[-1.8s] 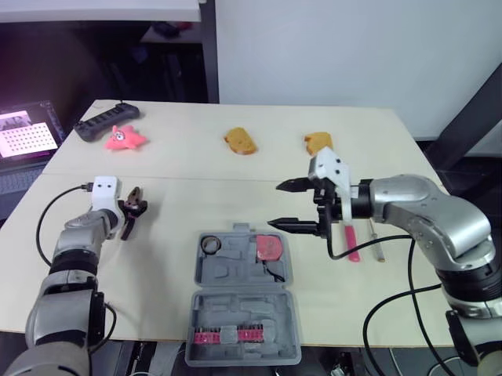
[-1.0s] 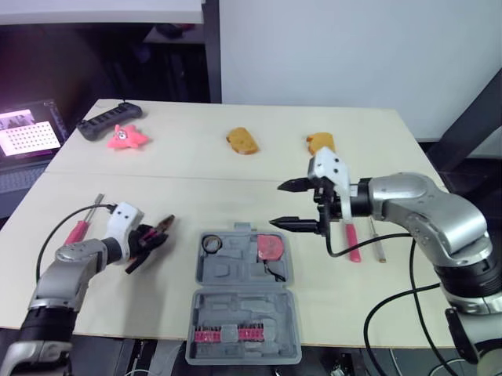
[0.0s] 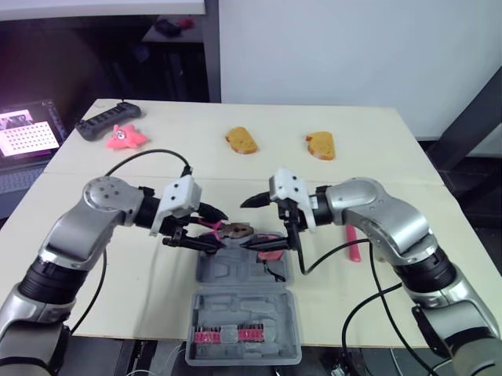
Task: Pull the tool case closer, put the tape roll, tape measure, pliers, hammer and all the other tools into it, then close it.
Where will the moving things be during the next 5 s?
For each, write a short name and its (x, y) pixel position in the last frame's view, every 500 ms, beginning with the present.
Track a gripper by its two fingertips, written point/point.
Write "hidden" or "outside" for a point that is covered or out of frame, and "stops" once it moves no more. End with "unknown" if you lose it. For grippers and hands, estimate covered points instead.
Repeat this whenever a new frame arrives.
pink and black pliers: (209, 231) (212, 229) (217, 227) (217, 222) (235, 236) (236, 259) (233, 266) (225, 268) stops
grey tool case: (244, 296) (244, 296) (243, 296) (243, 296) (242, 297) (244, 296) (241, 298) (238, 299) stops
black tape roll: (210, 244) (210, 244) (210, 244) (210, 244) (210, 244) (210, 244) (207, 245) (203, 247) stops
pink tape measure: (269, 248) (269, 248) (269, 248) (269, 248) (269, 248) (269, 248) (265, 247) (261, 246) (257, 245) (257, 245) hidden
left gripper: (228, 219)/(226, 247) (230, 216)/(228, 244) (234, 216)/(233, 242) (230, 197)/(232, 233) (153, 228)/(162, 264) (125, 254)/(141, 287) (125, 253)/(140, 287) (125, 253)/(140, 287) (131, 257)/(144, 292) (135, 264)/(151, 299) (136, 270)/(154, 305)
right gripper: (240, 206)/(239, 245) (236, 215)/(235, 240) (236, 219)/(235, 235) (238, 215)/(235, 230) (253, 224)/(252, 240) (253, 248)/(253, 263) (250, 254)/(250, 269) (242, 254)/(242, 270) (238, 246)/(241, 272) (230, 244)/(235, 268) (220, 258)/(222, 262)

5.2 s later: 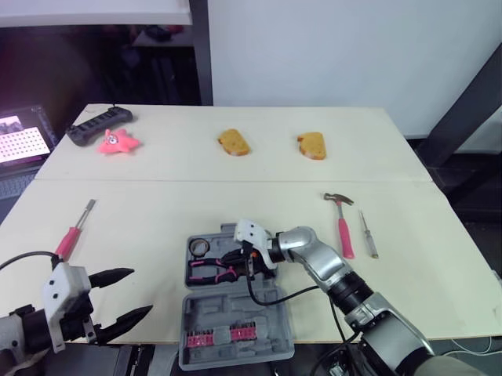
pink and black pliers: (223, 271) (223, 270) (223, 270) (223, 272) (224, 273) (225, 273) (223, 272) (224, 270) (227, 270) (230, 262) (231, 249)
grey tool case: (234, 298) (234, 298) (234, 298) (234, 300) (235, 301) (235, 300) (234, 299) (235, 298) (237, 298) (238, 287) (238, 273)
black tape roll: (199, 248) (199, 248) (199, 248) (198, 249) (200, 251) (201, 250) (198, 248) (200, 247) (202, 247) (208, 237) (210, 226)
pink tape measure: hidden (257, 245) hidden hidden hidden hidden (257, 246) (259, 245) (260, 245) (265, 241) (265, 231)
left gripper: (135, 270)/(153, 305) (136, 267)/(154, 303) (135, 266)/(152, 302) (132, 269)/(151, 302) (136, 268)/(152, 301) (137, 266)/(151, 300) (162, 294)/(162, 297) (183, 294)/(184, 297) (194, 289)/(195, 292) (196, 277)/(197, 280) (198, 261)/(199, 264)
right gripper: (220, 259)/(221, 263) (223, 266)/(225, 270) (224, 269)/(225, 273) (221, 269)/(223, 273) (222, 270)/(224, 275) (224, 271)/(226, 276) (288, 265)/(288, 268) (290, 282)/(291, 285) (275, 282)/(276, 285) (276, 279)/(277, 282) (275, 266)/(275, 269)

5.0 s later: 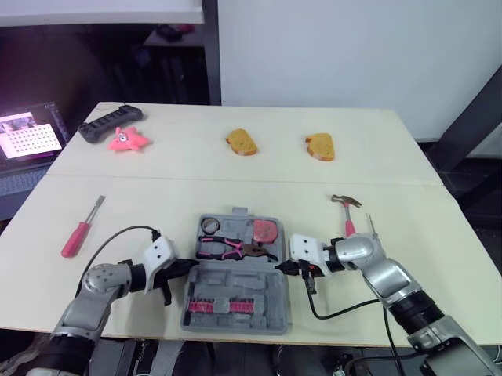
pink and black pliers: (231, 249) (236, 239) stops
grey tool case: (238, 273) (245, 260) (246, 261) stops
black tape roll: (210, 226) (215, 218) stops
pink tape measure: (265, 231) (268, 221) (271, 222) stops
left gripper: (198, 261)/(199, 264) (206, 251)/(207, 254) (208, 251)/(209, 253) (206, 253)/(207, 256) (160, 243)/(174, 264) (93, 249)/(120, 269) (116, 229)/(139, 253) (197, 193)/(205, 227) (212, 199)/(220, 235) (209, 207)/(219, 244) (207, 205)/(218, 241)
right gripper: (275, 266)/(275, 269) (280, 251)/(281, 254) (281, 254)/(282, 256) (280, 257)/(281, 260) (305, 251)/(300, 271) (383, 261)/(360, 277) (415, 241)/(385, 252) (421, 246)/(383, 258) (406, 226)/(372, 233) (393, 211)/(366, 214) (388, 219)/(369, 221)

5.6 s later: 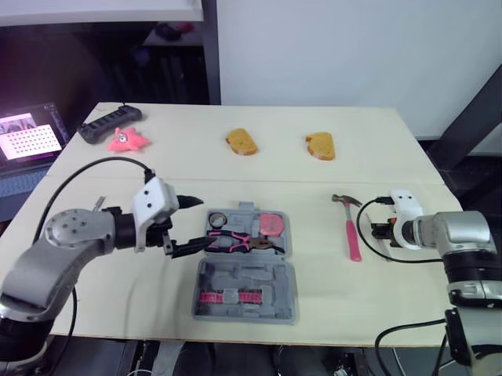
thin clear tester screwdriver: (379, 237) (343, 243) (319, 247) (313, 248) (307, 250) (305, 250) (304, 249) (304, 245) (305, 227) (305, 226) (312, 237)
left gripper: (204, 202)/(217, 238) (193, 209)/(205, 244) (185, 215)/(196, 250) (181, 219)/(192, 255) (177, 224)/(188, 260) (173, 228)/(186, 265) (169, 233)/(184, 270) (166, 235)/(183, 272) (166, 230)/(181, 266) (162, 230)/(174, 267) (158, 235)/(170, 273)
right gripper: (383, 228)/(373, 230) (345, 235)/(337, 237) (324, 239)/(317, 243) (331, 238)/(320, 249) (338, 237)/(323, 254) (329, 236)/(320, 249) (317, 234)/(316, 242) (308, 229)/(313, 233) (309, 220)/(312, 223) (308, 224)/(307, 229) (313, 234)/(310, 238)

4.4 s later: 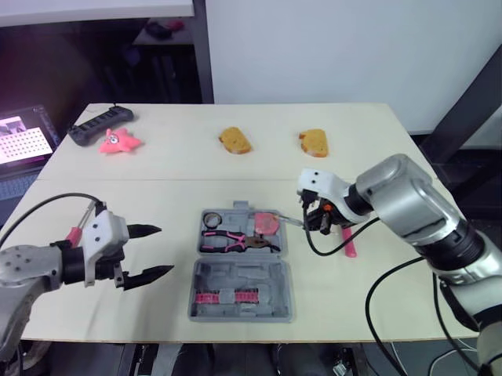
thin clear tester screwdriver: (304, 224) (311, 235) (316, 245) (311, 249) (311, 249) (311, 247) (300, 241) (252, 249) (233, 263) (225, 268) (224, 268)
left gripper: (162, 230)/(175, 266) (158, 234)/(171, 272) (156, 237)/(168, 277) (160, 235)/(171, 273) (163, 235)/(173, 274) (166, 233)/(177, 273) (165, 233)/(176, 271) (155, 236)/(167, 277) (140, 258)/(154, 298) (133, 267)/(147, 308) (131, 268)/(146, 310)
right gripper: (307, 222)/(306, 227) (312, 232)/(309, 236) (318, 237)/(310, 244) (326, 229)/(305, 246) (319, 237)/(303, 255) (311, 244)/(306, 251) (298, 238)/(295, 243) (250, 248)/(249, 252) (234, 260)/(233, 265) (224, 264)/(224, 270) (220, 263)/(219, 272)

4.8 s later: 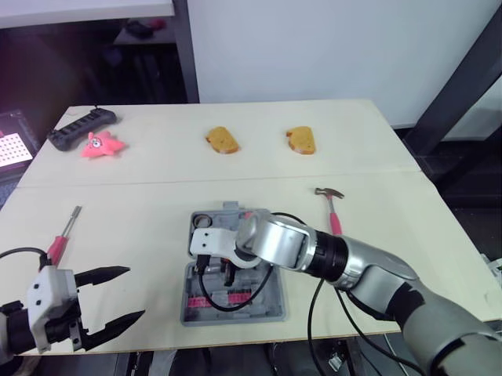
pink and black pliers: hidden hidden (225, 241) (225, 240) (225, 241) (227, 241) (229, 240) (229, 240) (229, 240) (234, 239) (237, 239)
grey tool case: (232, 265) (232, 263) (232, 262) (232, 262) (233, 262) (234, 262) (236, 262) (236, 262) (237, 262) (241, 262) (243, 262)
black tape roll: (202, 222) (203, 220) (204, 219) (204, 219) (204, 219) (205, 219) (208, 218) (208, 218) (208, 218) (214, 217) (217, 216)
pink tape measure: (256, 222) (257, 221) (258, 220) (258, 220) (258, 220) (259, 221) (262, 221) (262, 221) (262, 221) (267, 221) (271, 222)
thin clear tester screwdriver: (224, 268) (224, 267) (224, 267) (224, 266) (224, 267) (225, 266) (227, 265) (227, 265) (227, 265) (232, 264) (235, 263)
left gripper: (131, 269)/(146, 310) (131, 267)/(146, 308) (134, 264)/(148, 305) (138, 257)/(152, 298) (137, 255)/(150, 296) (140, 249)/(154, 288) (146, 238)/(159, 272) (148, 230)/(158, 262) (115, 235)/(130, 262) (144, 206)/(156, 233) (214, 182)/(220, 215)
right gripper: (220, 265)/(220, 270) (219, 261)/(217, 274) (214, 256)/(212, 270) (208, 251)/(208, 254) (214, 258)/(215, 262) (224, 250)/(225, 255) (257, 236)/(257, 241) (307, 244)/(307, 247) (371, 247)/(358, 260) (399, 245)/(373, 264) (379, 240)/(348, 251)

